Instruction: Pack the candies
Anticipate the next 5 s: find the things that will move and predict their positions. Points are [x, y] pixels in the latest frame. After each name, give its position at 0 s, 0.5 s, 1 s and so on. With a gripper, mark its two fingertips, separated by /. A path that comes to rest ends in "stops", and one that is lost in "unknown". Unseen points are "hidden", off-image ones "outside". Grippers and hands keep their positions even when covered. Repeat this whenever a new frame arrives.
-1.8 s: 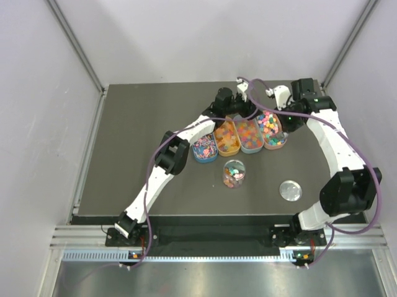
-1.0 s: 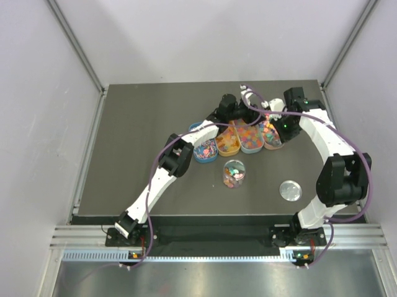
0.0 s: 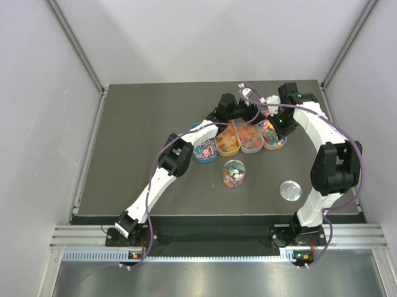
blue tray of lollipops: [203, 142] [198, 143] [195, 144] [192, 144] [190, 145] stops
orange tray of gummies: [226, 136] [221, 137] [217, 138] [215, 138] [213, 139] stops
grey-blue tray of gummies: [249, 134] [244, 135] [240, 136] [238, 136] [236, 137] stops
pink tray of colourful candies: [271, 130] [264, 128] [260, 128] [259, 130] [256, 131] [255, 130] [254, 127] stops
metal scoop: [273, 135] [267, 135] [263, 135] [261, 137] [258, 138] [256, 136] [254, 131] [253, 129] [253, 131] [252, 128] [253, 123]
robot's left gripper: [261, 113]/[267, 118] [260, 113]/[265, 117] [261, 115]/[265, 119] [261, 115]/[265, 119] [260, 116]/[264, 120] [260, 117]/[264, 120] [259, 118]/[262, 120] [257, 117]/[260, 119] [263, 122]/[265, 125] [252, 96]/[256, 99] [248, 87]/[253, 91]
robot's right gripper: [279, 139]/[281, 138] [272, 142]/[273, 141] [270, 146]/[272, 145] [268, 142]/[269, 141] [263, 147]/[264, 147] [261, 143]/[263, 143] [260, 146]/[262, 145] [258, 142]/[259, 142] [261, 146]/[262, 146] [257, 146]/[258, 146] [261, 144]/[262, 143]

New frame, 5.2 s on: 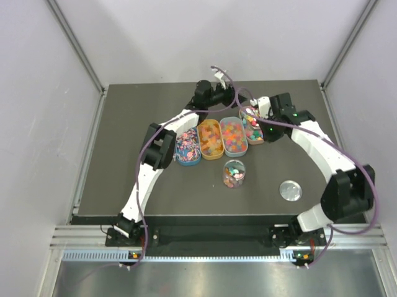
metal scoop: [253, 120] [254, 138] [251, 157] [246, 167] [245, 166] [244, 166] [246, 150] [252, 137] [259, 129] stops
robot's left gripper: [240, 94]/[246, 97] [193, 68]/[202, 71] [190, 95]/[198, 98] [188, 92]/[197, 95] [189, 94]/[198, 97] [190, 94]/[198, 97] [193, 94]/[201, 97] [236, 106]/[243, 111] [240, 99]/[248, 105] [239, 99]/[247, 104] [237, 99]/[245, 104]
robot's right gripper: [266, 139]/[267, 138] [276, 155]/[277, 153] [281, 172]/[281, 170] [276, 174]/[276, 173] [278, 164]/[278, 162] [279, 161]/[279, 159] [280, 156]/[280, 154] [283, 143]/[284, 142] [280, 141]/[281, 140] [280, 132]/[281, 131] [278, 133]/[279, 132]

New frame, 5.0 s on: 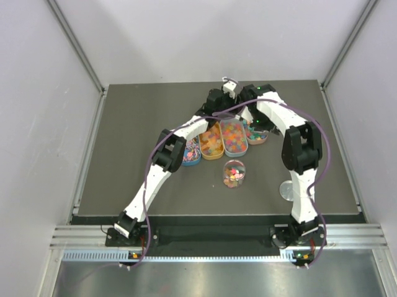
blue tray of lollipops: [187, 145] [187, 145] [184, 146] [183, 147] [182, 147] stops
orange tray of gummies: [210, 139] [210, 139] [206, 141] [205, 141] stops
grey-blue tray of gummies: [234, 137] [234, 137] [229, 137] [228, 138] stops
pink tray of colourful candies: [254, 125] [254, 125] [249, 125] [247, 126] [247, 127] [247, 128] [247, 128] [246, 129] [248, 130] [250, 132] [250, 133]
metal scoop: [259, 129] [256, 128] [252, 129] [250, 128] [249, 128] [248, 126] [246, 125] [244, 123] [245, 124] [247, 126] [247, 127]
robot's left gripper: [237, 99]/[245, 104] [238, 101]/[246, 105] [240, 105]/[247, 110] [243, 108]/[247, 111] [242, 110]/[244, 112] [241, 111]/[242, 112] [236, 106]/[243, 109] [232, 96]/[240, 99] [230, 76]/[237, 81] [230, 78]/[237, 83] [227, 71]/[235, 77]
robot's right gripper: [278, 133]/[279, 132] [270, 136]/[271, 135] [264, 142]/[265, 141] [263, 146]/[264, 145] [262, 141]/[263, 140] [260, 139]/[261, 138] [258, 139]/[259, 138] [258, 139]/[259, 138] [261, 147]/[262, 147] [259, 145]/[260, 144] [258, 141]/[259, 141]

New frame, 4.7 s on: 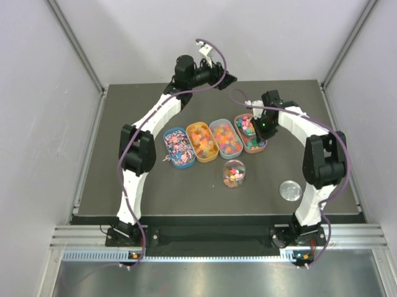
metal scoop: [247, 126] [247, 128] [246, 125] [244, 123] [247, 138] [251, 153] [255, 168] [254, 169] [253, 169] stops
robot's left gripper: [229, 73]/[236, 78] [225, 75]/[233, 81] [222, 76]/[230, 83] [211, 79]/[220, 87] [203, 82]/[213, 89] [202, 81]/[212, 88] [201, 87]/[211, 94] stops
robot's right gripper: [259, 142]/[260, 141] [257, 144]/[258, 144] [260, 134]/[261, 133] [263, 134]/[264, 133] [268, 167]/[269, 165] [275, 179]/[275, 177] [278, 172]/[278, 170] [280, 169]/[280, 167] [279, 166]/[279, 164] [278, 165]/[278, 163] [278, 162]/[278, 160]

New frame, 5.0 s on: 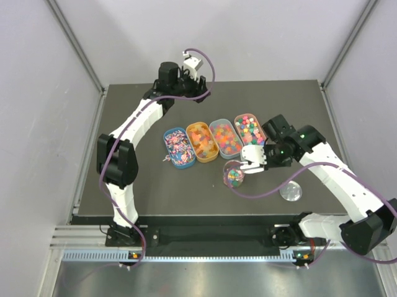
metal scoop: [251, 167] [234, 137] [236, 135] [242, 144] [239, 147] [236, 148] [232, 148] [231, 147] [234, 150] [232, 145] [230, 144]
robot's left gripper: [200, 87]/[210, 93] [204, 98]/[211, 103] [210, 107]/[218, 112] [213, 107]/[221, 113] [214, 111]/[221, 116] [208, 118]/[215, 122] [210, 122]/[216, 126] [213, 124]/[215, 125] [216, 125]/[217, 125] stops
robot's right gripper: [278, 162]/[278, 160] [257, 136]/[257, 134] [254, 132]/[254, 130] [265, 145]/[266, 143] [260, 145]/[260, 144] [257, 146]/[257, 145] [252, 150]/[252, 149] [250, 155]/[251, 154] [252, 161]/[253, 160] [250, 156]/[251, 155] [244, 154]/[245, 153]

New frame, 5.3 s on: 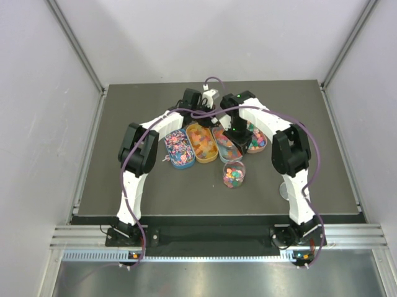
grey-blue tray of gummies: [227, 144] [226, 145] [225, 145] [225, 144] [224, 142] [224, 140] [224, 139] [223, 136] [221, 131] stops
metal scoop: [228, 144] [228, 148] [226, 148] [225, 146] [224, 141] [222, 136] [222, 134] [223, 130] [223, 127] [223, 126] [224, 124]
robot's left gripper: [219, 126]/[219, 126] [221, 128]/[221, 128] [221, 127]/[221, 127] [221, 130]/[221, 130] [220, 127]/[220, 127] [218, 125]/[218, 125] [217, 123]/[219, 123] [219, 110]/[221, 111] [218, 107]/[220, 108] [214, 101]/[216, 101] [206, 102]/[208, 103]
robot's right gripper: [243, 155]/[244, 154] [241, 160]/[243, 159] [239, 160]/[240, 159] [239, 162]/[240, 161] [238, 158]/[239, 157] [236, 154]/[238, 153] [236, 152]/[237, 151] [238, 151]/[239, 150] [233, 143]/[234, 143] [235, 149]/[236, 149] [237, 132]/[239, 131]

